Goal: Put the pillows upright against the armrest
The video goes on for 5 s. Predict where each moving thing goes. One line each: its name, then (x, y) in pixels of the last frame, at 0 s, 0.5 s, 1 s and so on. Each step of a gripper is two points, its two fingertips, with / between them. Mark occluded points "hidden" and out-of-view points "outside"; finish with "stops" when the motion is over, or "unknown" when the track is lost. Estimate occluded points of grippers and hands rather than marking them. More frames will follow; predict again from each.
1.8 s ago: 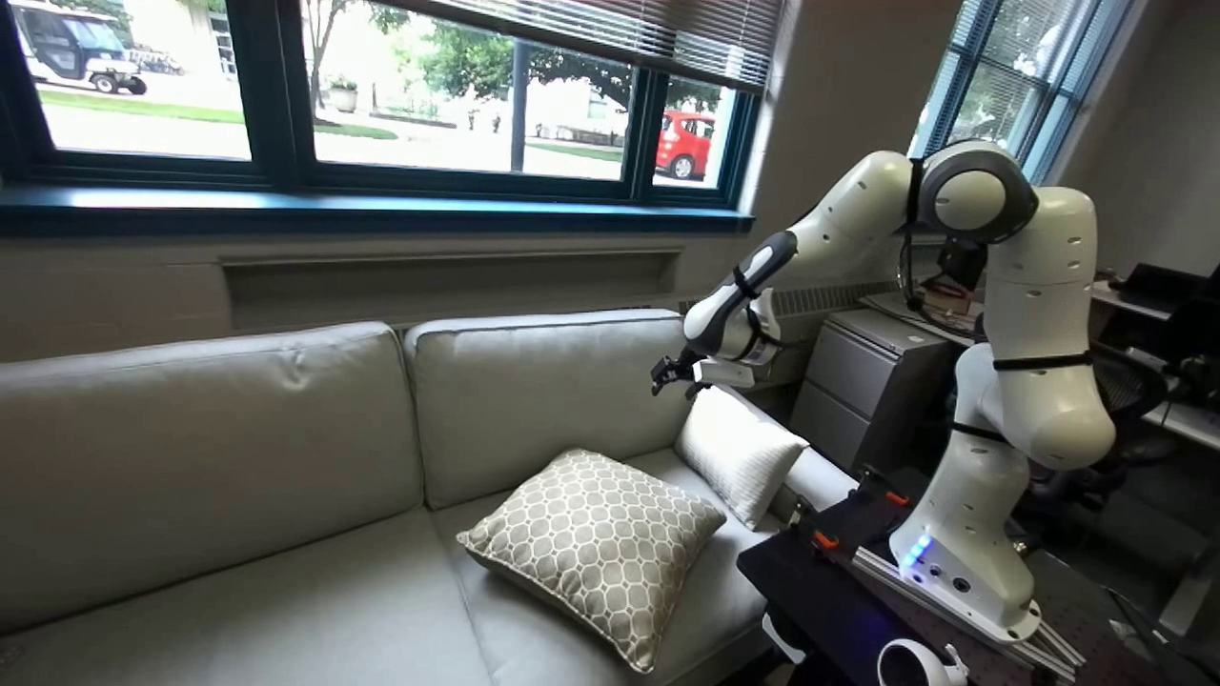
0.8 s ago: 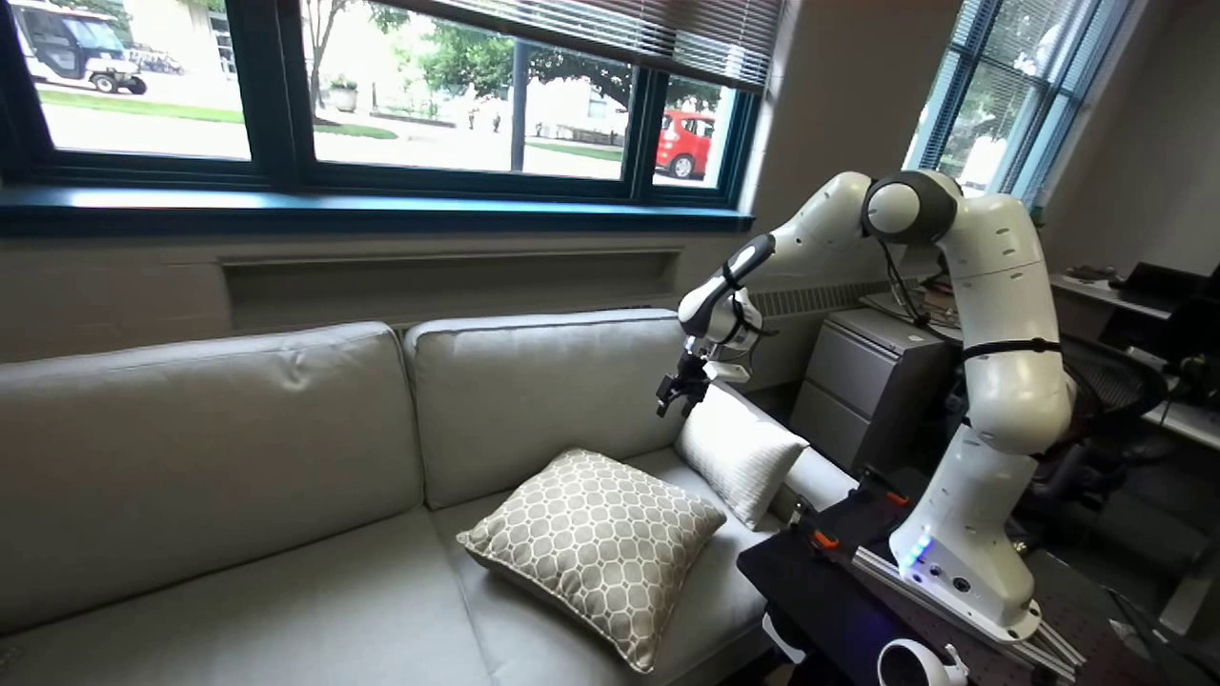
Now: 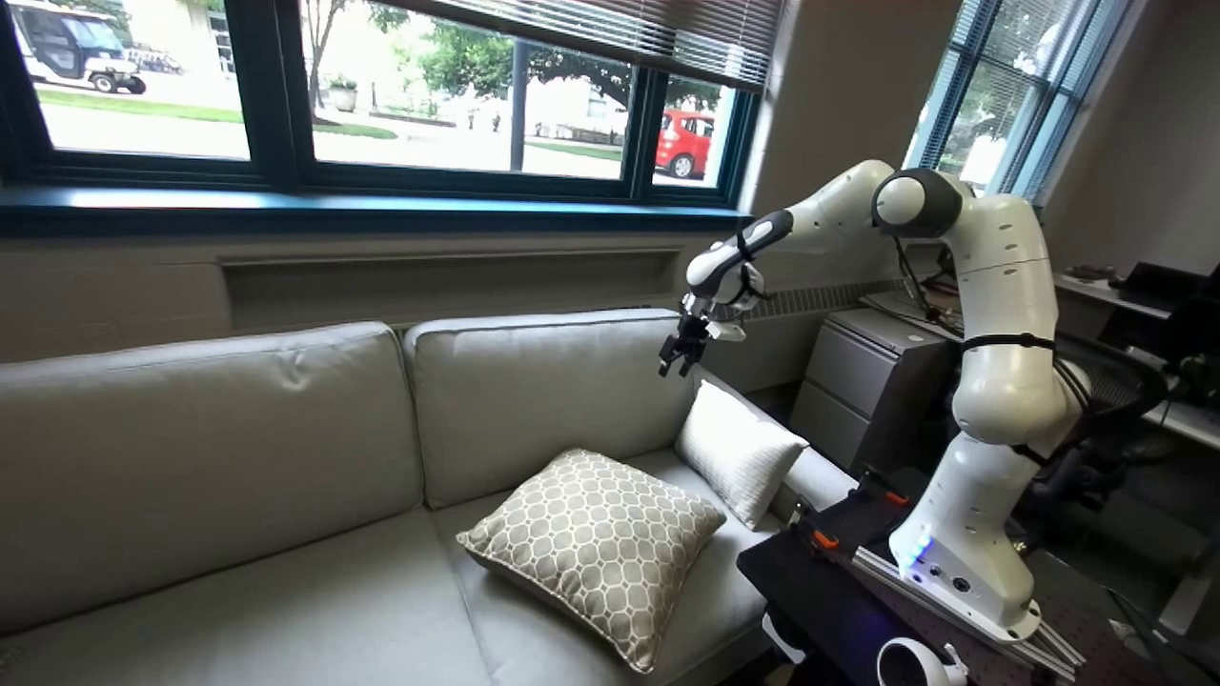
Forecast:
gripper: (682, 374)/(663, 374) (675, 398)/(660, 393) (674, 429)/(653, 422) (668, 443)/(643, 436) (664, 460)/(640, 453) (666, 484)/(643, 479) (668, 500)/(649, 494) (662, 516)/(646, 508) (661, 515)/(648, 514) (668, 468)/(650, 473) (675, 458)/(656, 461)

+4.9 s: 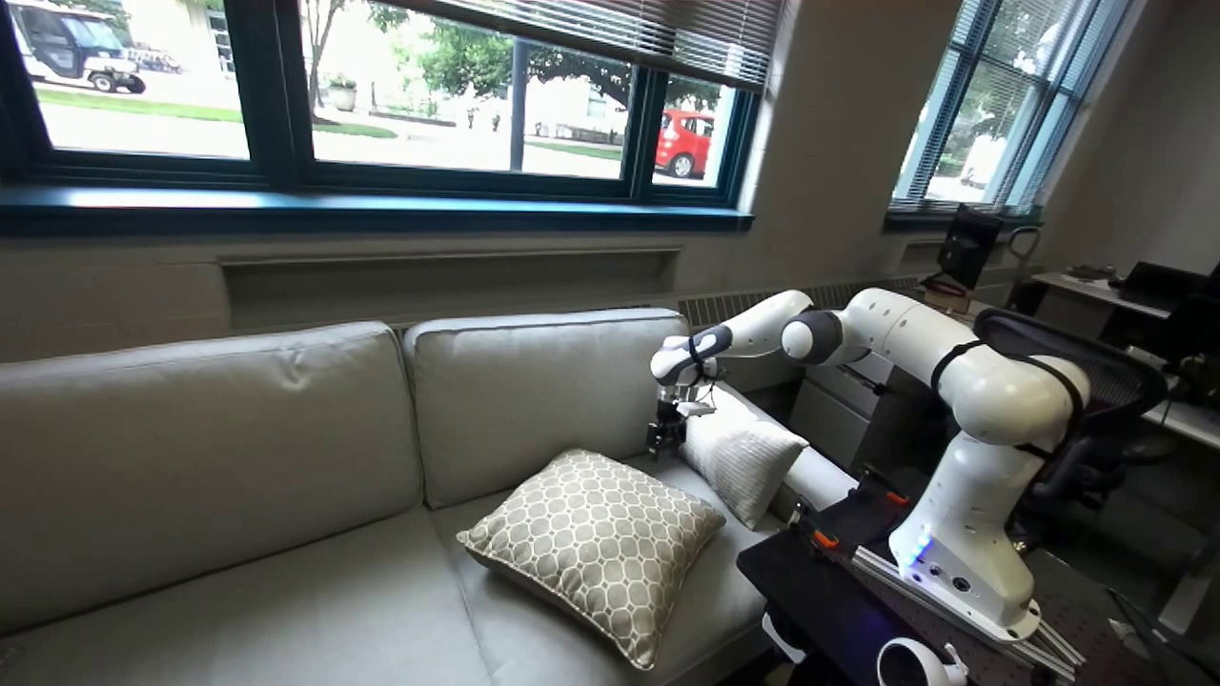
beige patterned pillow: (595, 545) (595, 545) (595, 545) (595, 545) (595, 546) (595, 548) (593, 549) (588, 544) (591, 539) (597, 533) (634, 500)
gripper: (674, 457)/(655, 460) (679, 469)/(660, 468) (693, 488)/(672, 481) (684, 488)/(665, 476) (673, 494)/(657, 483) (670, 505)/(657, 497) (665, 509)/(657, 505) (644, 504)/(642, 504) (636, 495)/(636, 495) (643, 478)/(643, 478) (654, 427)/(654, 427)

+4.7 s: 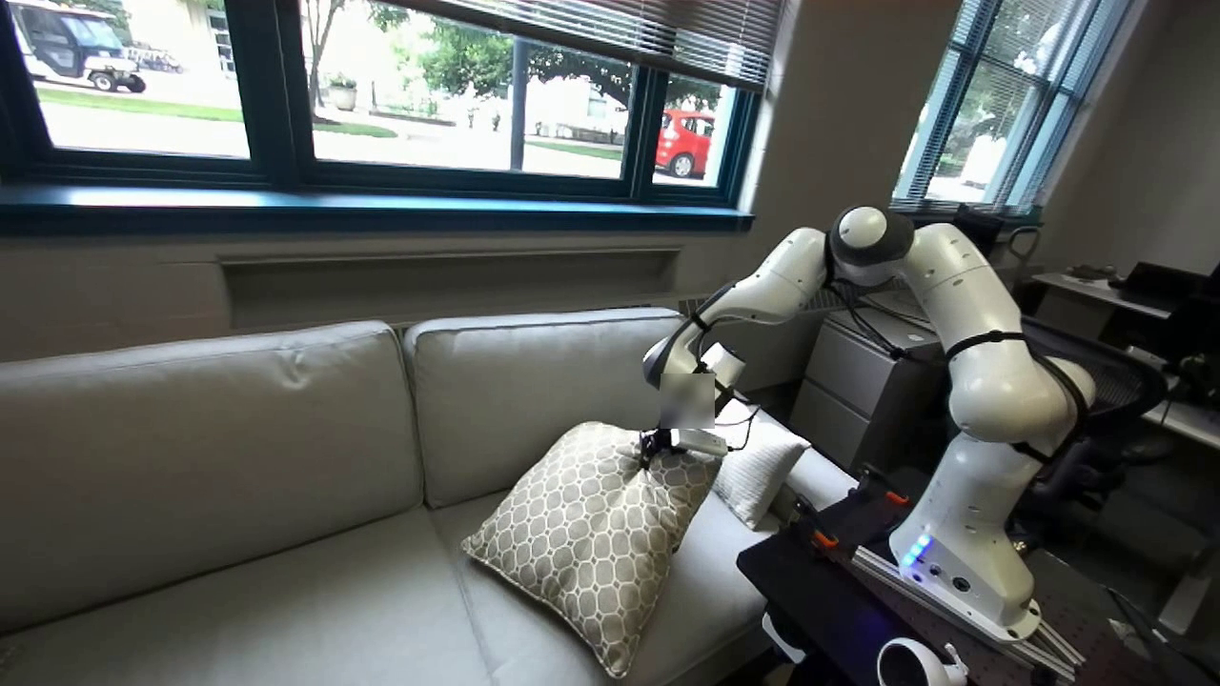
beige patterned pillow: (599, 532) (652, 484) (705, 436) (721, 426) (709, 442) (708, 447) (705, 453) (704, 456) (710, 454) (715, 454) (721, 454)
gripper: (644, 466)/(644, 466) (669, 407)/(669, 407) (733, 370)/(733, 370) (745, 373)/(745, 373) (732, 385)/(732, 385) (730, 388)/(730, 388) (726, 402)/(726, 402) (719, 406)/(719, 406) (738, 404)/(737, 404) (759, 408)/(743, 406) (774, 398)/(747, 391)

